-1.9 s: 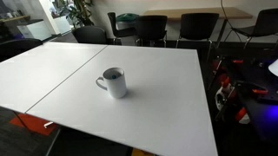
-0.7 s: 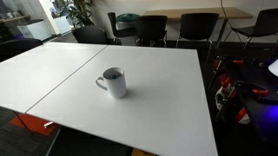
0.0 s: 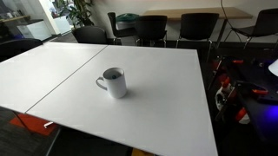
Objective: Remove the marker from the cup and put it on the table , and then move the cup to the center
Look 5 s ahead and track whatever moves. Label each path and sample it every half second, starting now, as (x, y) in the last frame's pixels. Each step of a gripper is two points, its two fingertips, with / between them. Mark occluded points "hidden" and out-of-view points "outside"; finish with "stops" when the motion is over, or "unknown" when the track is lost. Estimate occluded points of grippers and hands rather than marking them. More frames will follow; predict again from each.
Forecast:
gripper: outside outside outside outside/(140, 0) (144, 18)/(125, 21) (135, 39)/(113, 40) (134, 48)/(112, 51) (134, 57)/(113, 63) (130, 68)/(110, 75) (124, 71)/(105, 75) (122, 72)/(109, 75)

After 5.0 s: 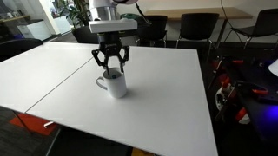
teal and white marker: (116, 83) (116, 83) (117, 83) (117, 83) (116, 81) (116, 64) (130, 54) (148, 55) (150, 61) (153, 67) (153, 81)
gripper: (122, 72)/(109, 75) (119, 74)/(112, 75) (121, 75)/(111, 77) (118, 76)/(114, 77) (117, 74)/(112, 75) (117, 57)/(112, 58) (132, 44)/(126, 45) (151, 50)/(146, 52) (161, 62)/(156, 64) (159, 70)/(154, 72) (155, 71)/(151, 73)

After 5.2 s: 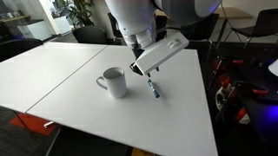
gripper: (156, 70)/(149, 76) (158, 68)/(142, 80) (145, 62)/(127, 72) (140, 52)/(124, 60) (134, 50)/(119, 57) (132, 57)/(118, 65) (130, 62)/(117, 70) (131, 62)/(117, 71) (131, 63)/(118, 72) (128, 67)/(116, 76) (124, 72)/(118, 77)

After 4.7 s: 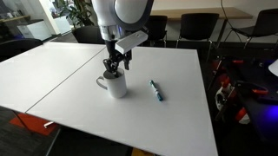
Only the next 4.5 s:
white mug: (114, 83) (114, 83) (113, 81) (118, 74) (125, 65) (127, 63) (130, 61) stops
gripper: (126, 69)/(117, 77) (122, 74)/(120, 76) (121, 74)/(120, 75) (124, 67)/(123, 68) (132, 58)/(131, 59) (137, 53)/(135, 54) (137, 51)/(133, 53) (139, 44)/(129, 47) (140, 36)/(130, 39) (145, 24)/(131, 27)

